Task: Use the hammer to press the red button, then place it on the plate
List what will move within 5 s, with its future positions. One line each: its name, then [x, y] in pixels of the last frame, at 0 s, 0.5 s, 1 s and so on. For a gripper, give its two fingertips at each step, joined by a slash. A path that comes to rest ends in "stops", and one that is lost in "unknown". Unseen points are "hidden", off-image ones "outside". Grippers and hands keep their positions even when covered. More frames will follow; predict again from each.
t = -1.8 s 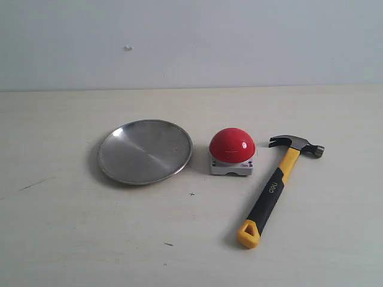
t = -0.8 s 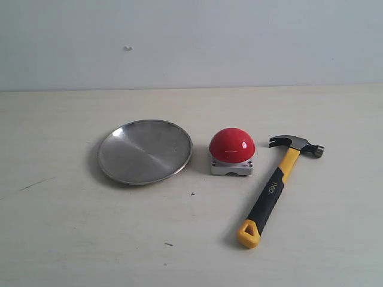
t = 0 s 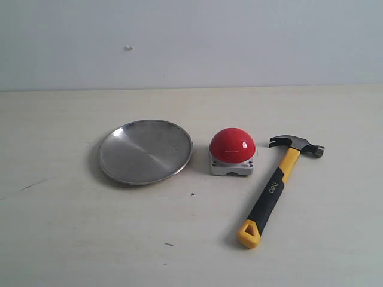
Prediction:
robot's right gripper: outside [321, 49]/[322, 49] outside outside [333, 152]/[340, 155] [281, 144]/[286, 149] [282, 136]/[287, 141] [287, 81]/[290, 86] [289, 84]/[291, 87] [294, 121]/[294, 121] [283, 142]/[283, 143]

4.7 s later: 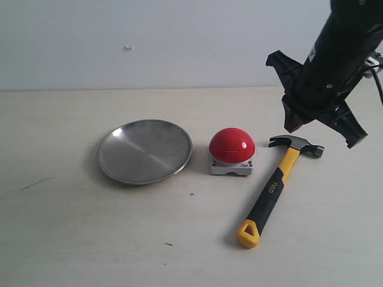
robot's right gripper: [290, 132]/[290, 132] [283, 150]/[283, 150] [269, 145]/[269, 145] [273, 145]/[273, 145] [277, 143]/[295, 153] [277, 149]/[302, 162] [279, 157]/[303, 169] [281, 157]/[305, 170] [286, 159]/[301, 166] [286, 159]/[301, 166] [285, 158]/[301, 163]

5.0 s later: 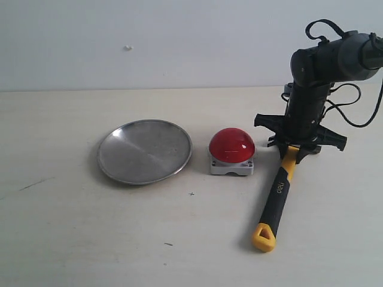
yellow and black hammer: [281, 190] [284, 190] [287, 190] [289, 190] [298, 190] [317, 189] [323, 185] [318, 183] [302, 173] [285, 162] [269, 152]
robot's right gripper: [285, 158]/[301, 163] [283, 154]/[298, 159] [283, 155]/[299, 159] [282, 156]/[298, 158] [282, 154]/[298, 155] [293, 146]/[310, 147] [306, 133]/[322, 135] [298, 134]/[314, 137] [277, 129]/[291, 133] [284, 107]/[296, 114] [272, 98]/[281, 107]

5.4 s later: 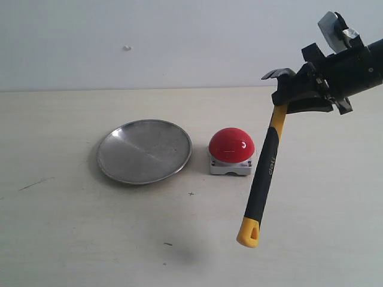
yellow and black hammer: [267, 155] [270, 148] [268, 146] [264, 148] [266, 153] [267, 154] [267, 154] [267, 154] [266, 153] [267, 146] [272, 144]
robot's left gripper: outside outside [162, 133]/[169, 134] [220, 159]/[249, 165] [241, 174]/[272, 182] [243, 177]/[274, 183] [264, 190]/[298, 199] [276, 194]/[290, 197] [275, 192]/[289, 195] [272, 183]/[285, 185] [272, 175]/[285, 177]
robot's right gripper: [270, 101]/[280, 110] [273, 91]/[283, 99] [274, 88]/[283, 96] [264, 91]/[273, 99] [266, 95]/[276, 103] [266, 96]/[276, 104] [266, 96]/[277, 104] [267, 96]/[277, 104] [268, 97]/[278, 105] [264, 95]/[285, 110] [278, 117]/[303, 130]

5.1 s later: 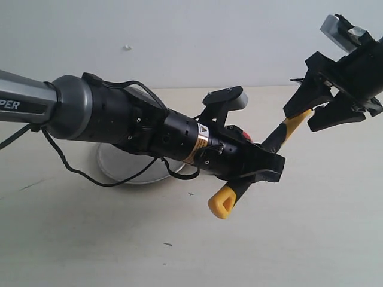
yellow and black hammer: [273, 143] [270, 114] [264, 89] [253, 71] [217, 51] [156, 22] [116, 38] [165, 100] [185, 150] [188, 136] [188, 98]
robot's left gripper: [270, 174]/[284, 176] [270, 156]/[284, 158] [269, 115]/[285, 115] [258, 102]/[274, 102] [216, 78]/[229, 78] [159, 37]/[172, 45] [99, 68]/[112, 78] [174, 131]/[190, 137] [174, 181]/[190, 186] [177, 181]/[192, 185] [186, 94]/[203, 97]
robot's right gripper: [283, 117]/[308, 129] [339, 69]/[341, 70] outside outside outside stops

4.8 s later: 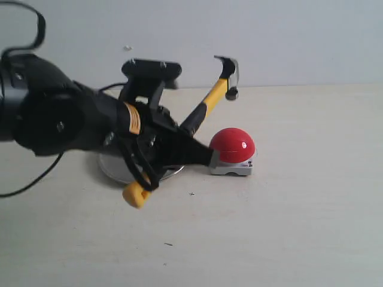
yellow and black hammer: [189, 127] [186, 55] [202, 100] [138, 109] [115, 90] [124, 109] [129, 130] [132, 131] [134, 132] [137, 139] [138, 142]
robot's left gripper: [182, 151]/[197, 155] [180, 90]/[197, 93] [196, 129]/[211, 132] [123, 127]/[138, 128] [130, 110]/[141, 105] [129, 143]/[139, 137] [140, 147]/[149, 140] [144, 144]/[153, 136] [141, 148]/[149, 140] [145, 160]/[154, 153] [147, 161]/[156, 153]

